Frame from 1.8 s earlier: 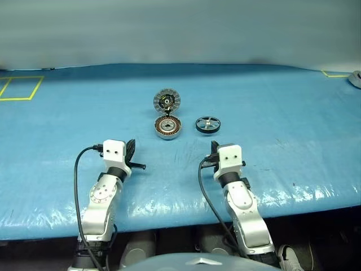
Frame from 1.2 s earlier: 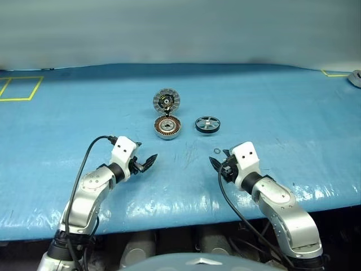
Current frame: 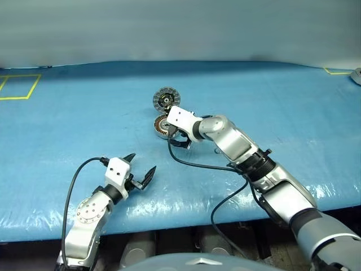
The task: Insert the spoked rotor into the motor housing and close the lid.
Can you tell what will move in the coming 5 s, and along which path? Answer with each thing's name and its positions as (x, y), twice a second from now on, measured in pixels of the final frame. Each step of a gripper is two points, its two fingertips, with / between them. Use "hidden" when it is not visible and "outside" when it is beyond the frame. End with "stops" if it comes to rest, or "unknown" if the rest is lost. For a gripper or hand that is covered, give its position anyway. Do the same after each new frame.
motor housing with copper coils: (168, 127) (168, 130) (168, 134) (166, 156) (166, 161) (166, 165) stops
round motor lid: (166, 100) (166, 103) (166, 107) (169, 128) (170, 134) (169, 138) (169, 137) stops
small metal washer: (217, 151) hidden hidden hidden hidden hidden hidden hidden hidden (168, 163) (167, 164)
left gripper: (135, 154)/(156, 166) (133, 156)/(154, 167) (130, 155)/(152, 166) (117, 152)/(140, 162) (123, 152)/(145, 163) (130, 150)/(151, 163) (139, 155)/(158, 171) (145, 158)/(163, 177) (146, 160)/(164, 180) (144, 159)/(163, 178) (143, 159)/(162, 177)
right gripper: (170, 141)/(180, 128) (168, 142)/(177, 131) (168, 143)/(175, 136) (164, 164)/(171, 158) (162, 166)/(173, 155) (160, 165)/(175, 150) (187, 164)/(198, 152) (202, 160)/(206, 151) (206, 166)/(208, 163) (175, 163)/(177, 162) (167, 164)/(168, 162)

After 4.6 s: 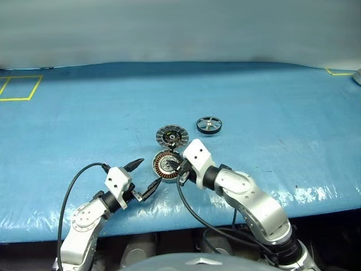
left gripper: (144, 159)/(162, 177) (143, 159)/(162, 177) (143, 160)/(163, 177) (145, 160)/(164, 178) (147, 160)/(165, 178) (146, 161)/(165, 179) (147, 162)/(165, 179) (149, 163)/(167, 181) stops

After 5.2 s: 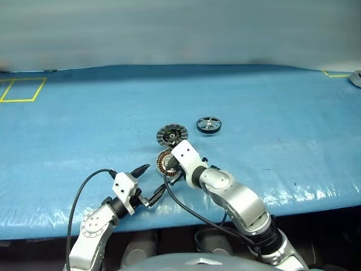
motor housing with copper coils: (171, 164) (171, 164) (171, 164) (171, 164) (170, 165) (170, 165) (167, 164) stops
small metal washer: hidden (171, 163) (170, 163) (170, 163) (170, 163) (169, 163) (166, 162) stops

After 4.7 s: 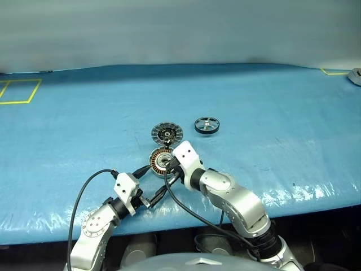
right gripper: (164, 161)/(165, 160) (164, 161)/(165, 160) (164, 158)/(165, 156) (163, 158)/(165, 156) (163, 158)/(165, 156) (163, 158)/(164, 156) (162, 158)/(163, 156) (160, 158)/(162, 156) (163, 158)/(164, 156) (165, 158)/(166, 156) (184, 155)/(186, 153)

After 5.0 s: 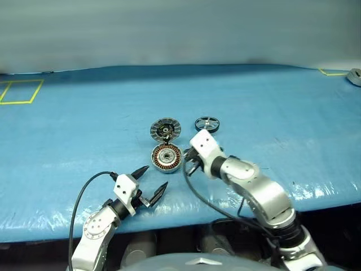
spoked rotor: (206, 125) (206, 125) (206, 125) (207, 127) (200, 141) (188, 161) (165, 148) (173, 153) (168, 155) stops
right gripper: (184, 155)/(186, 153) (209, 128)/(214, 120) (204, 125)/(209, 120) (205, 130)/(209, 125) (200, 144)/(202, 140) (189, 166)/(191, 161) (168, 154)/(170, 150) (174, 159)/(176, 155) (171, 163)/(174, 158) (173, 154)/(177, 148) (167, 148)/(169, 146)

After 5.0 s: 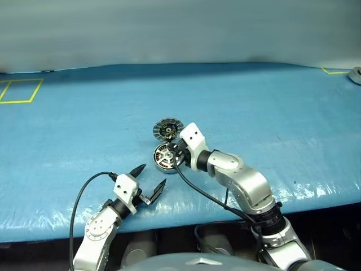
round motor lid: (169, 130) (168, 130) (168, 130) (168, 129) (168, 129) (168, 133) (168, 146) (168, 156) stops
right gripper: (167, 148)/(169, 146) (163, 150)/(165, 148) (162, 148)/(164, 147) (170, 152)/(172, 150) (193, 128)/(195, 126) (176, 121)/(177, 120) (164, 147)/(164, 145) (160, 164)/(161, 162) (154, 156)/(156, 155) (156, 161)/(157, 159) (158, 160)/(160, 159)

